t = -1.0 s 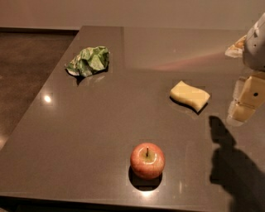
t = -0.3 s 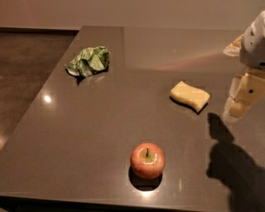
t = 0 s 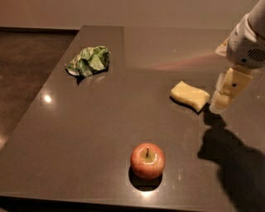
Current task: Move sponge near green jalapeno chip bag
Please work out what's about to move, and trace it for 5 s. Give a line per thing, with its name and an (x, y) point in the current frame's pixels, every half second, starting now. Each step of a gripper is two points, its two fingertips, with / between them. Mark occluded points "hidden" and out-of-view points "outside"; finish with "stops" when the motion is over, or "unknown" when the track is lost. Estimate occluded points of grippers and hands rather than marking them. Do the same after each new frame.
yellow sponge: (190, 96) (190, 96) (190, 96) (190, 96) (190, 96) (189, 95) (187, 93) (171, 88) (149, 80) (132, 76) (122, 75)
robot gripper: (216, 111)/(219, 87) (203, 106)/(206, 85) (195, 107)/(199, 86) (192, 109)/(197, 89) (191, 112)/(197, 91) (191, 109)/(196, 91) (190, 104)/(195, 91) (176, 98)/(180, 85) (155, 89)/(159, 77) (138, 85)/(142, 74) (128, 84)/(131, 73)

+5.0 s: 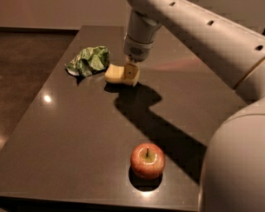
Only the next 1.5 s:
yellow sponge: (122, 75) (120, 77) (119, 79) (118, 80)
robot gripper: (128, 84)/(131, 73) (124, 87)/(128, 73) (121, 91)/(126, 73) (118, 93)/(124, 73)

